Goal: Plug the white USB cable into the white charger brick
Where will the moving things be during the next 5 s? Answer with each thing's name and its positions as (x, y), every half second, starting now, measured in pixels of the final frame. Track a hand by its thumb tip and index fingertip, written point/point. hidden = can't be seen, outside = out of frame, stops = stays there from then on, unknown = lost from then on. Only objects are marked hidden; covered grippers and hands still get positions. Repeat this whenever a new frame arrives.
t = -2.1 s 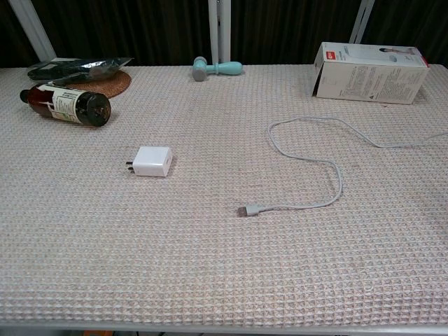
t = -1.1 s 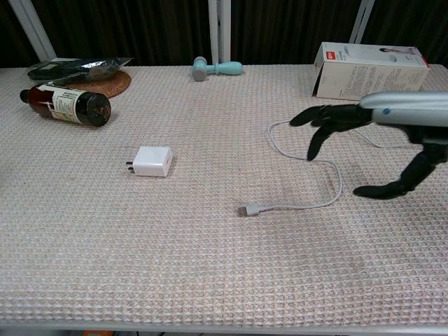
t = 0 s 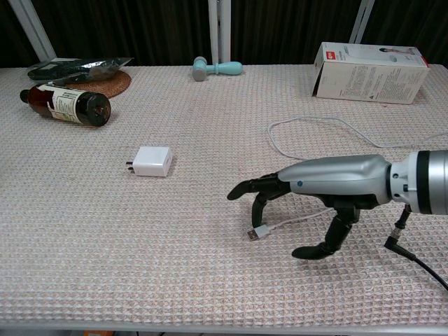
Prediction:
white USB cable: (329, 163) (330, 165) (330, 165) (330, 165) (330, 165) (330, 165) (330, 164) (331, 158) (334, 146) (339, 133) (351, 125)
left robot hand: outside outside outside outside outside outside outside outside outside (19, 135)/(46, 88) (98, 164)/(121, 126)
right robot hand: (293, 253)/(256, 227) (298, 233)/(262, 211) (286, 230)/(257, 214) (283, 239)/(259, 225) (283, 242)/(263, 229) (281, 242)/(264, 231) (276, 238)/(266, 231) (278, 216)/(269, 209) (293, 176)/(284, 167) (319, 129)/(310, 119) (348, 88)/(340, 78)

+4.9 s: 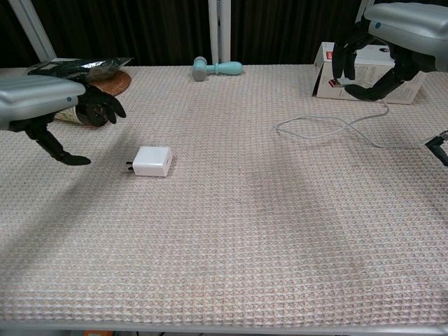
white USB cable: (351, 125) (354, 125) (354, 126) (355, 127) (355, 127) (347, 125) (330, 120) (316, 116) (310, 116) stops
white charger brick: (152, 162) (152, 162) (152, 161) (153, 162) (152, 160) (140, 140) (137, 104) (158, 84) (167, 79) (173, 80) (173, 81)
left robot hand: (90, 162)/(114, 123) (130, 174)/(148, 138) (137, 176)/(154, 143) (142, 179)/(157, 147) (144, 175)/(154, 145) (135, 156)/(138, 125) (134, 123)/(133, 89) (155, 103)/(145, 66) (165, 97)/(153, 59) (171, 97)/(158, 59) (171, 99)/(160, 62)
right robot hand: (345, 88)/(337, 78) (358, 85)/(351, 76) (362, 88)/(354, 78) (363, 92)/(355, 82) (363, 91)/(356, 82) (328, 90)/(321, 80) (255, 89)/(249, 80) (220, 85)/(216, 76) (209, 83)/(205, 73) (205, 84)/(201, 74) (203, 86)/(200, 76)

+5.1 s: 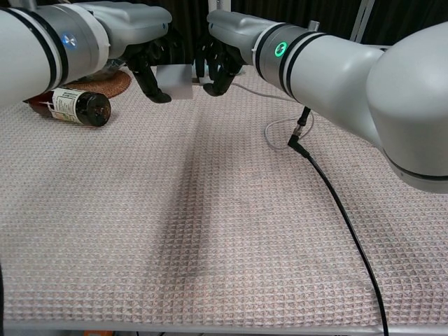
white USB cable: (307, 116) (306, 116) (306, 116) (306, 116) (306, 116) (306, 116) (306, 116) (305, 118) (302, 130) (302, 140) (302, 141)
white charger brick: (173, 82) (175, 83) (175, 83) (174, 82) (172, 78) (173, 79) (174, 80) (170, 87) (152, 123) (157, 150) (157, 150)
left robot hand: (171, 99)/(160, 62) (173, 100)/(162, 63) (174, 99)/(162, 62) (175, 98)/(161, 61) (173, 95)/(160, 57) (173, 95)/(160, 57) (174, 96)/(161, 58) (169, 103)/(159, 67) (144, 131)/(147, 101) (124, 131)/(131, 99) outside
right robot hand: (203, 87)/(200, 77) (201, 87)/(198, 77) (200, 88)/(198, 77) (199, 89)/(197, 76) (204, 90)/(198, 69) (206, 83)/(205, 74) (205, 85)/(204, 75) (220, 87)/(218, 69) (293, 84)/(292, 43) (350, 78)/(346, 36) outside

